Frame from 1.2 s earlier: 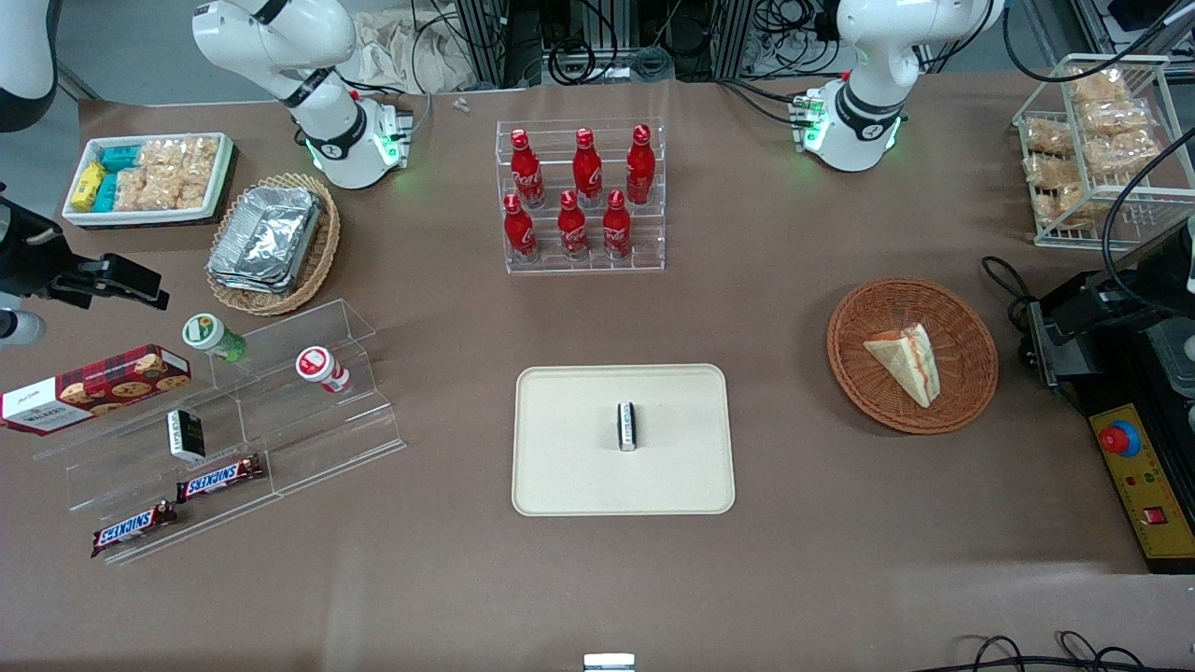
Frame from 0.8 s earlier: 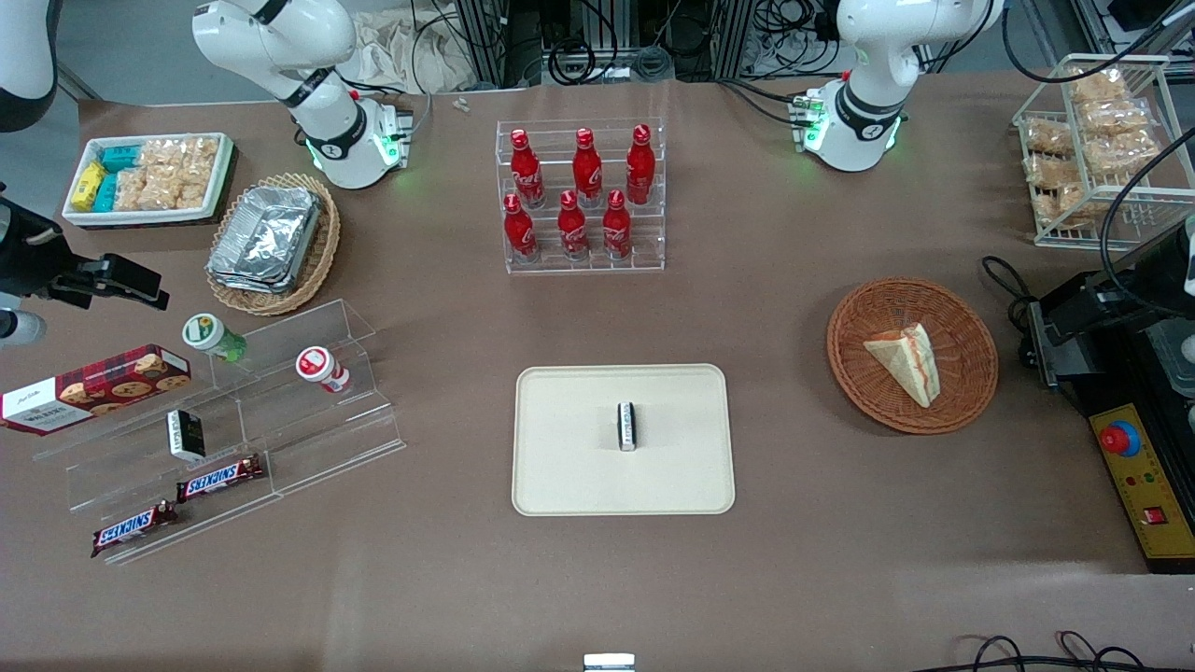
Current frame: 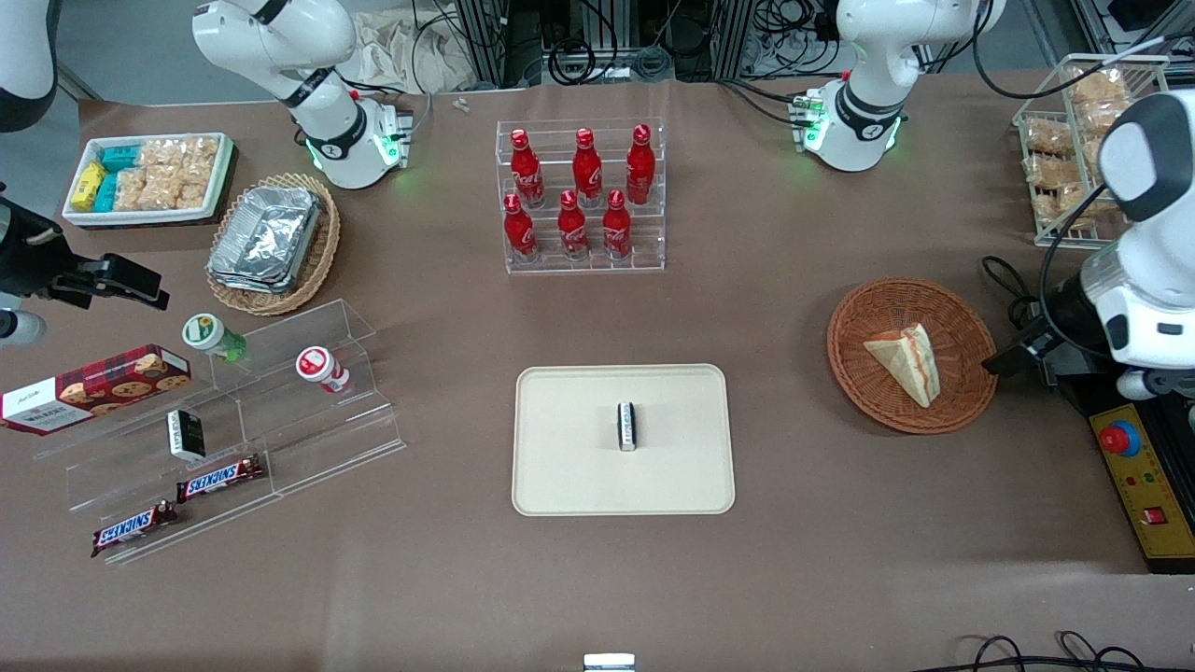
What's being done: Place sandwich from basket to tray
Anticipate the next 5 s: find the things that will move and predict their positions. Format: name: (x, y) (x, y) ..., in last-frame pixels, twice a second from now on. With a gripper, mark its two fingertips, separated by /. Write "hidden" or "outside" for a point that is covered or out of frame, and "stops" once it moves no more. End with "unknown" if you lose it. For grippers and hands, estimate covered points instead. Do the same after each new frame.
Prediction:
triangular wrapped sandwich: (906, 360) (906, 360) (906, 360) (906, 360) (906, 360) (906, 361) (914, 360) (944, 345) (950, 331) (867, 359) (762, 413)
gripper: (993, 369)/(1035, 330) (946, 370)/(977, 330) (916, 359)/(947, 321) (905, 360)/(935, 324) (897, 363)/(926, 327) (890, 361)/(916, 333) (902, 356)/(914, 343) (919, 332)/(927, 325) (970, 292)/(983, 287) (858, 333)/(872, 333) (753, 391)/(765, 390)

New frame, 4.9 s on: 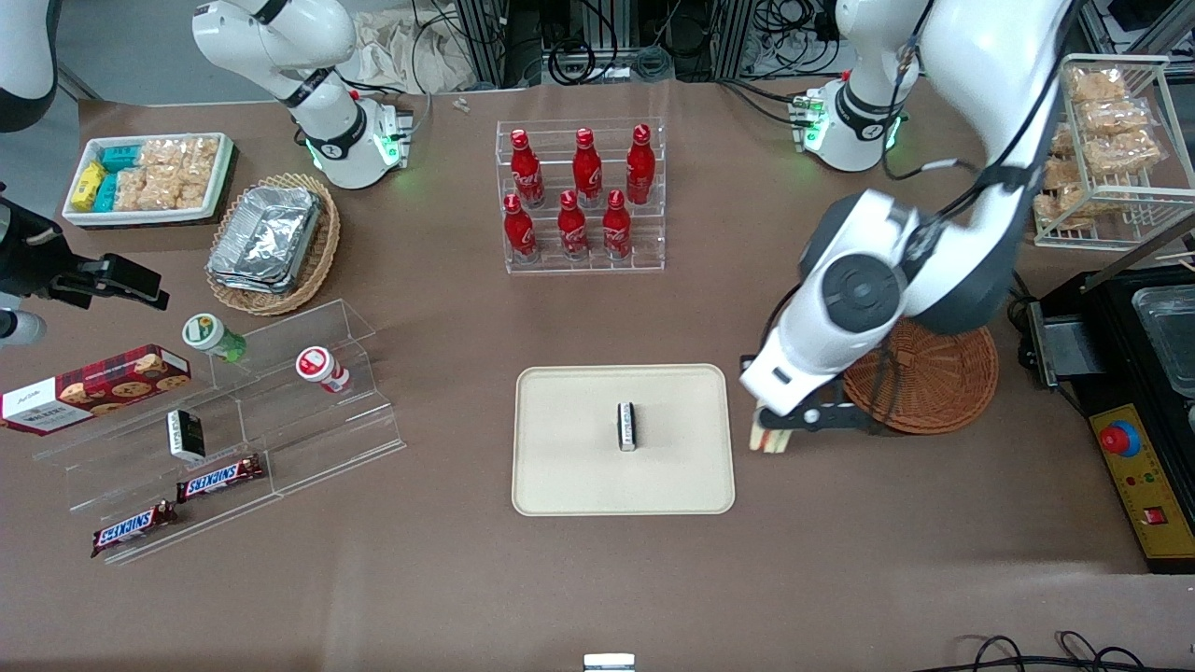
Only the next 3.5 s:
triangular wrapped sandwich: (771, 409) (727, 431) (714, 437) stops
gripper: (772, 380)/(785, 379) (726, 409)/(738, 408) (712, 417)/(722, 416) (705, 419)/(716, 418) (689, 426)/(733, 419) (715, 420)/(771, 408) (833, 390)/(898, 376) (918, 333)/(985, 324)

